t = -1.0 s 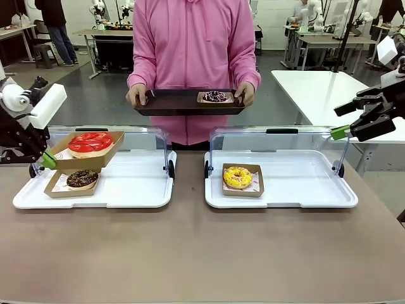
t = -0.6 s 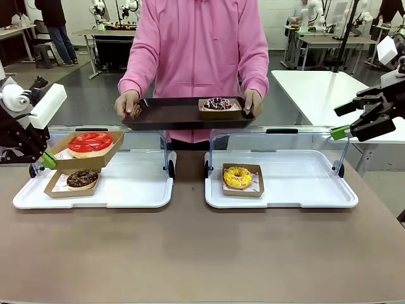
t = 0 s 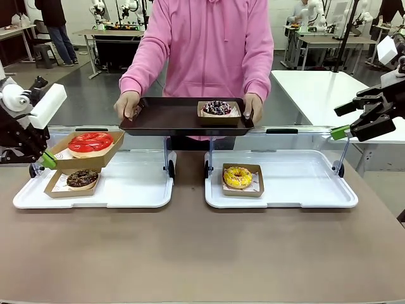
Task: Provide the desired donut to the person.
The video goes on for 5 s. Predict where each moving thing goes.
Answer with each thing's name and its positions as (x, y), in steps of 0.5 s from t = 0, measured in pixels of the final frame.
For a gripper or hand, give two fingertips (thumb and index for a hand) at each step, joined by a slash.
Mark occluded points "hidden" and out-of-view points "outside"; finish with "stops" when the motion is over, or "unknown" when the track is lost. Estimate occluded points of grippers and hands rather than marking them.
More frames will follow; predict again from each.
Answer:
red glazed donut in cardboard box: (86, 149) (86, 149) (88, 144) (133, 111) (157, 102) (168, 109) (173, 113) (171, 111) (170, 104) (201, 102) (258, 100)
white-sprinkled dark donut in cardboard box: (218, 112) (218, 112) (218, 112) (218, 112) (218, 112) (218, 112) (218, 112) (216, 110) (212, 102) (232, 96) (264, 91)
dark brown serving tray: (186, 116) (186, 117) (186, 117) (186, 117) (186, 117) (186, 117) (186, 117) (185, 114) (185, 106) (214, 103) (257, 101)
hand on the left: (128, 116)/(122, 120) (127, 117)/(121, 121) (128, 117)/(121, 121) (128, 117)/(121, 121) (128, 117)/(121, 121) (128, 117)/(121, 121) (128, 117)/(121, 121) (129, 114)/(122, 118) (130, 108)/(125, 113) (165, 110)/(160, 113) (246, 111)/(238, 114)
hand on the right: (246, 115)/(254, 122) (246, 115)/(254, 122) (246, 115)/(254, 122) (246, 115)/(254, 122) (246, 115)/(254, 122) (246, 115)/(254, 122) (246, 115)/(254, 122) (244, 113)/(251, 120) (237, 104)/(245, 109) (251, 94)/(259, 98) (271, 85)/(278, 86)
robot's left gripper: (52, 164)/(53, 164) (52, 164)/(53, 164) (54, 159)/(55, 158) (99, 108)/(99, 107) (153, 105)/(154, 105) (152, 111)/(152, 111) (155, 119)/(155, 118) (151, 118)/(153, 106) (145, 123)/(150, 104) stops

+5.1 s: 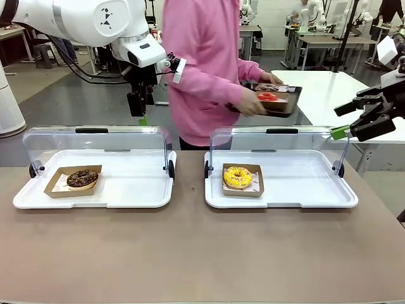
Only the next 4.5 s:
red glazed donut in cardboard box: (270, 100) hidden hidden hidden (344, 115) stops
white-sprinkled dark donut in cardboard box: (271, 89) hidden hidden hidden (327, 104) stops
dark brown serving tray: (266, 100) (293, 105) (320, 110) (332, 112) stops
hand on the right: (275, 83)/(282, 84) (309, 97)/(314, 99) (342, 112)/(347, 115) (313, 128)/(315, 133) (244, 144)/(242, 151) (238, 147)/(235, 155) (248, 146)/(245, 154) (251, 145)/(248, 154) (243, 146)/(238, 154) (238, 146)/(233, 155)
robot's left gripper: (144, 123)/(150, 105) (144, 123)/(150, 105) (123, 123)/(132, 105) (73, 147)/(82, 129) (54, 155)/(61, 137) (47, 154)/(54, 136) stops

